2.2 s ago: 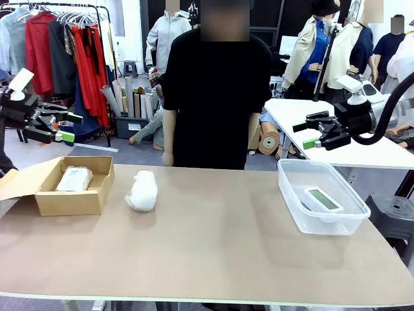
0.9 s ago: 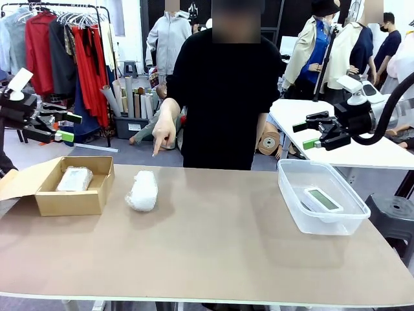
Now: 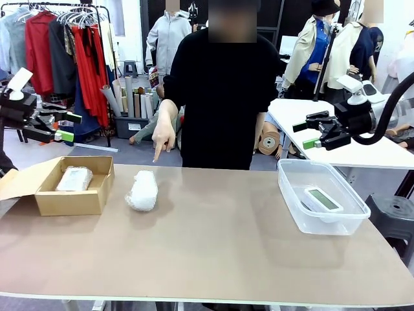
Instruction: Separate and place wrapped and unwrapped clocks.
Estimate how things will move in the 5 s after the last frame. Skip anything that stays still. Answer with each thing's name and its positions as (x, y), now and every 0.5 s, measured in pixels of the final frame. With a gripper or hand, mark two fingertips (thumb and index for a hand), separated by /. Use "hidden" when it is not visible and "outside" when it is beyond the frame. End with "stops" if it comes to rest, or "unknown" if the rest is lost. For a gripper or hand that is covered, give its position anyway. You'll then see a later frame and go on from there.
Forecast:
robot's left gripper: (73, 138)/(81, 120) (73, 138)/(81, 120) (73, 138)/(81, 120) (73, 138)/(81, 120) (81, 123)/(86, 105) (82, 124)/(88, 101) (88, 130)/(86, 113) (95, 130)/(91, 114) (96, 132)/(91, 116) (138, 147)/(119, 134) (152, 160)/(129, 151)

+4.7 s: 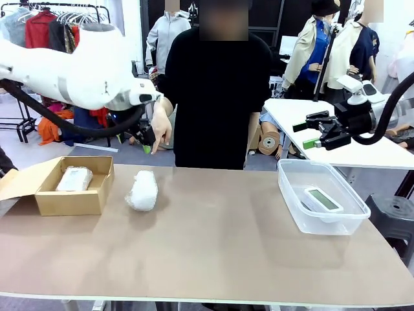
bubble-wrapped clock: (142, 191) (142, 191) (142, 191) (142, 191) (142, 191) (142, 191) (142, 191) (142, 191) (142, 190) (142, 190) (138, 172)
hand on the left: (167, 144)/(153, 154) (167, 144)/(153, 154) (168, 144)/(154, 155) (168, 145)/(156, 156) (169, 146)/(157, 157) (170, 148)/(159, 158) (171, 149)/(160, 158) (173, 148)/(162, 157) (178, 145)/(166, 154) (182, 142)/(171, 151) (177, 153)/(170, 157)
robot's left gripper: (147, 149)/(125, 140) (156, 161)/(134, 153) (156, 160)/(134, 151) (155, 170)/(131, 165) (156, 177)/(132, 175) (162, 182)/(137, 182) (161, 183)/(136, 184) (160, 186)/(135, 187) (155, 189)/(134, 189) (152, 189)/(138, 188) (151, 177)/(137, 174)

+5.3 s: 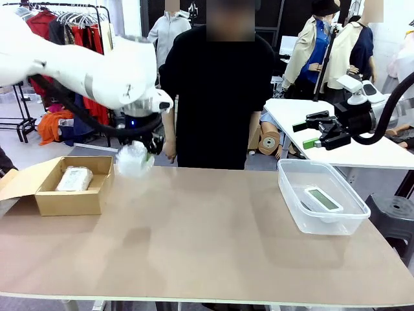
bubble-wrapped clock: (135, 159) (134, 121) (133, 93) (133, 92) (133, 92) (133, 92) (112, 91) (88, 97) (84, 123) (84, 133) (83, 138)
robot's left gripper: (149, 160)/(134, 156) (149, 115)/(134, 110) (149, 92)/(133, 87) (149, 93)/(133, 88) (149, 93)/(133, 88) (149, 93)/(133, 88) (135, 92)/(119, 88) (103, 95)/(86, 93) (97, 119)/(81, 118) (98, 135)/(82, 135) (98, 134)/(82, 133)

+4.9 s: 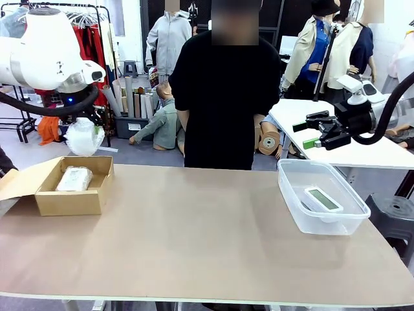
bubble-wrapped clock: (84, 137) (79, 144) (83, 156) (84, 167) (86, 173) (88, 175) (89, 176) (91, 176) stops
robot's left gripper: (98, 133)/(82, 132) (92, 140)/(77, 140) (96, 152)/(81, 153) (97, 164)/(82, 164) (99, 170)/(85, 170) (101, 173)/(87, 173) (102, 174)/(88, 174) (104, 173)/(91, 173) (107, 174)/(94, 174) (106, 174)/(93, 174) (110, 172)/(88, 172)

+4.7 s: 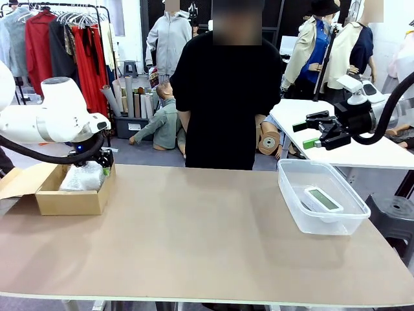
robot's left gripper: (107, 173)/(92, 173) (110, 171)/(87, 171) (110, 169)/(86, 169) (109, 168)/(85, 169) (110, 168)/(86, 169) (110, 168)/(86, 169) (113, 164)/(89, 164) (108, 155)/(89, 153) (104, 142)/(105, 135) (85, 129)/(101, 123) (91, 131)/(105, 123)

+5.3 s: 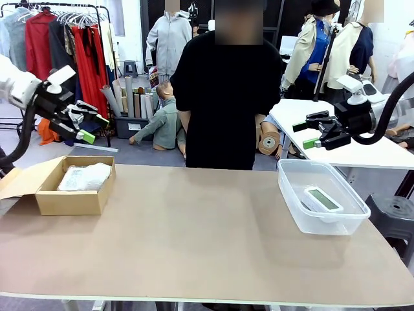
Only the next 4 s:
robot's left gripper: (94, 140)/(108, 125) (99, 136)/(109, 118) (103, 134)/(110, 118) stops

